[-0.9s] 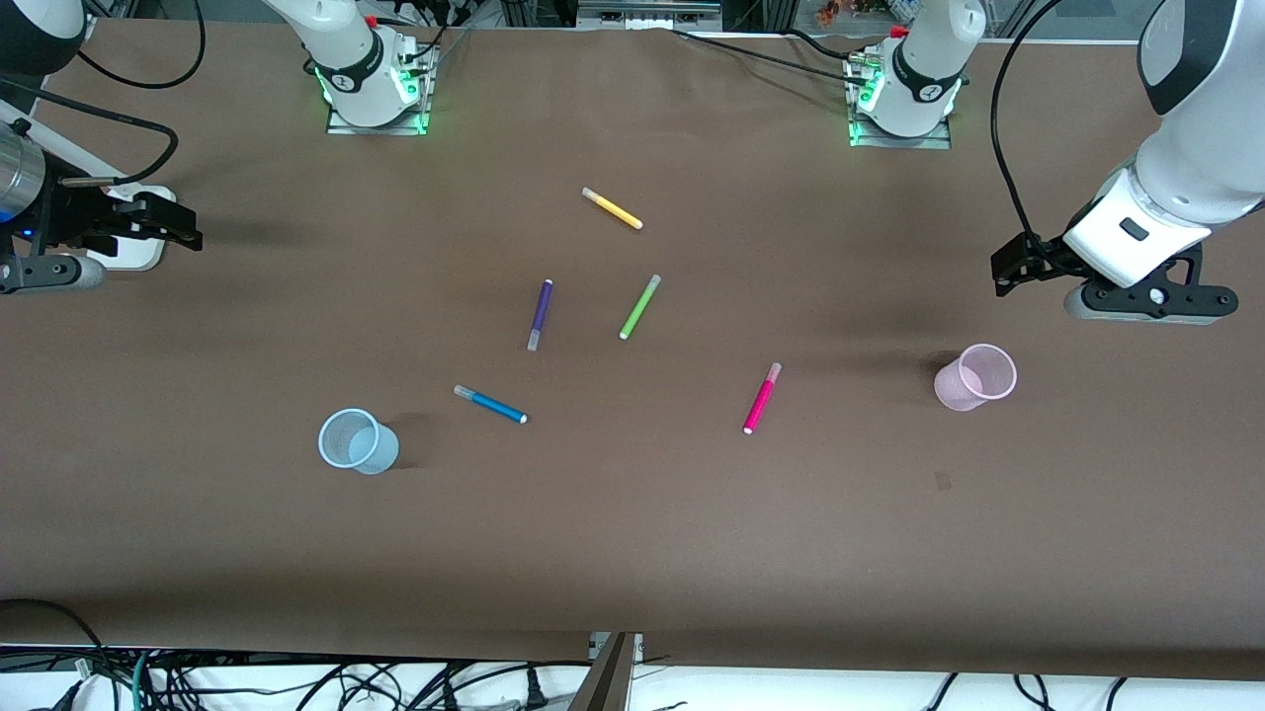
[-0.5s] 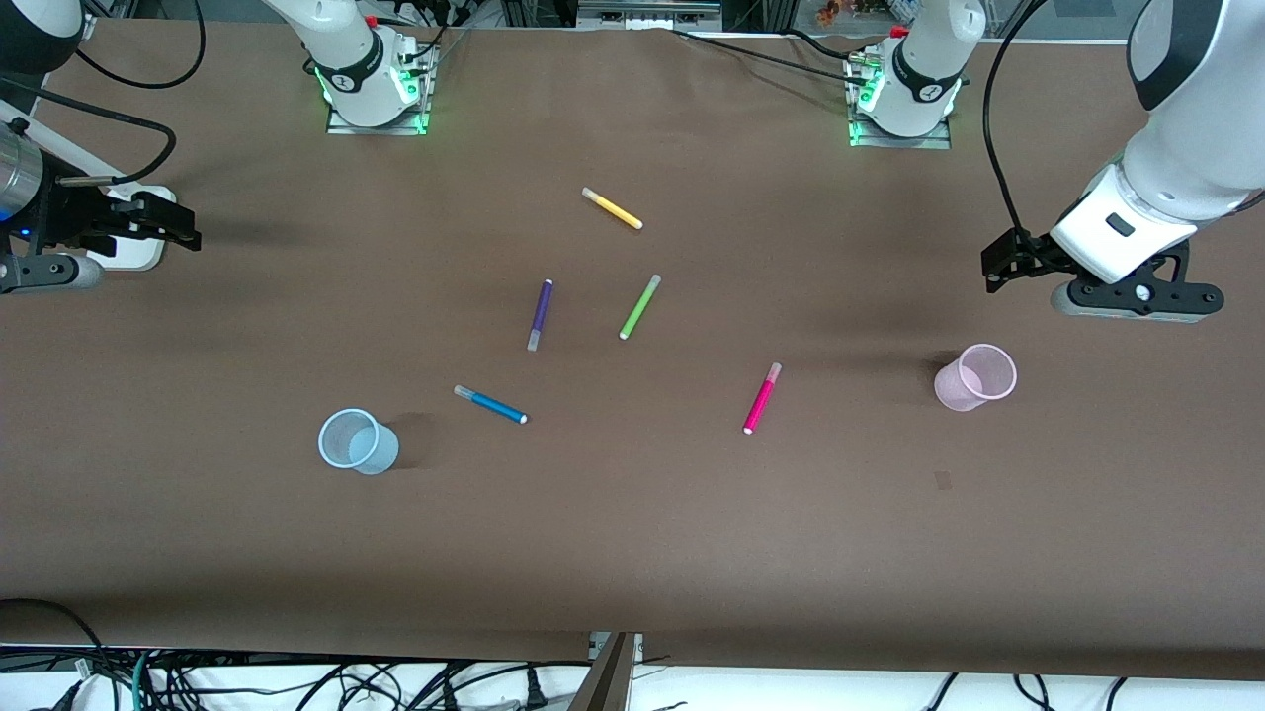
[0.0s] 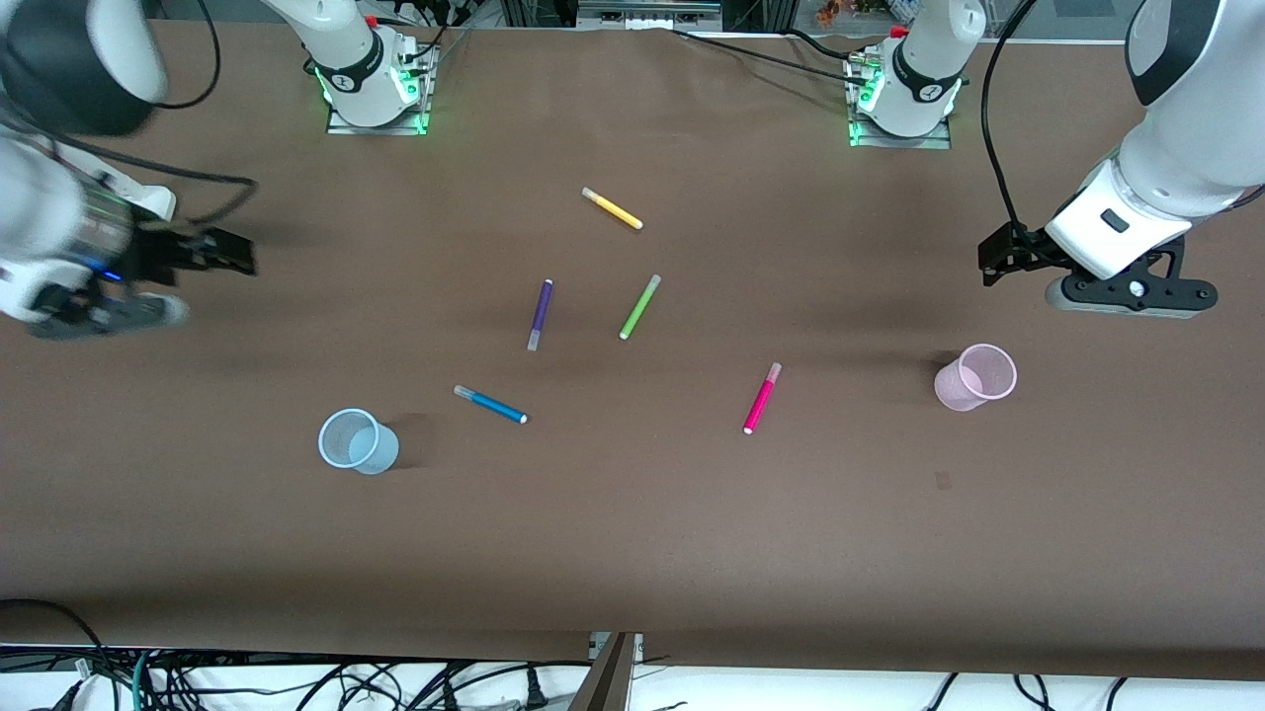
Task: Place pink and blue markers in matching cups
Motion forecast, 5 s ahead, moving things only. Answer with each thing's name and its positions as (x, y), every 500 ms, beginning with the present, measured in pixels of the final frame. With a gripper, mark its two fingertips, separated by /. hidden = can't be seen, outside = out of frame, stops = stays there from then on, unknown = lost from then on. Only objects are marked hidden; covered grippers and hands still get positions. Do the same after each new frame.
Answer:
blue marker: (490, 405) (490, 405) (490, 405) (490, 405) (492, 408) (469, 420) hidden hidden hidden hidden hidden
robot's left gripper: (988, 279)/(1066, 285) (880, 321)/(946, 335) (774, 354)/(827, 375) (753, 352)/(799, 376) (756, 367)/(786, 384) (773, 382)/(782, 387) (830, 351)/(840, 356) (1000, 319)/(1011, 325) (1070, 329)/(1080, 337) (1046, 326)/(1054, 334) (1026, 325)/(1046, 345)
robot's right gripper: (176, 279)/(249, 269) (370, 372)/(427, 351) (428, 408)/(477, 381) (438, 417)/(479, 386) (454, 409)/(476, 390) (455, 409)/(462, 403) (338, 413)/(345, 403) (231, 430)/(236, 419) (275, 447)/(277, 437) (292, 464)/(295, 435) (301, 460)/(345, 409)

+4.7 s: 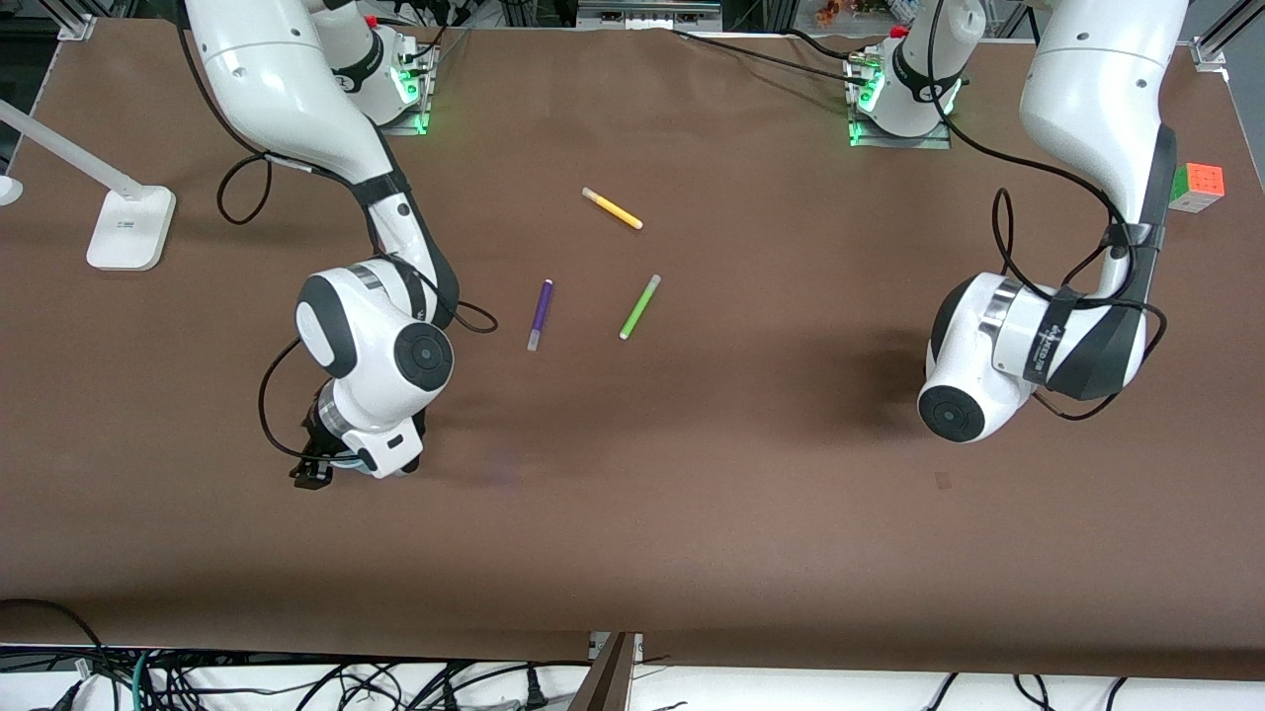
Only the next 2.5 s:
robot's left gripper: (1040, 327)/(1048, 335) (1008, 321)/(1039, 352) (989, 308)/(1046, 349) (1001, 283)/(1073, 321) (1045, 259)/(1127, 273) (1034, 260)/(1112, 271)
robot's right gripper: (297, 474)/(307, 430) (278, 442)/(340, 403) (214, 395)/(290, 381) (166, 302)/(239, 300) (119, 240)/(194, 241) (115, 223)/(189, 226)

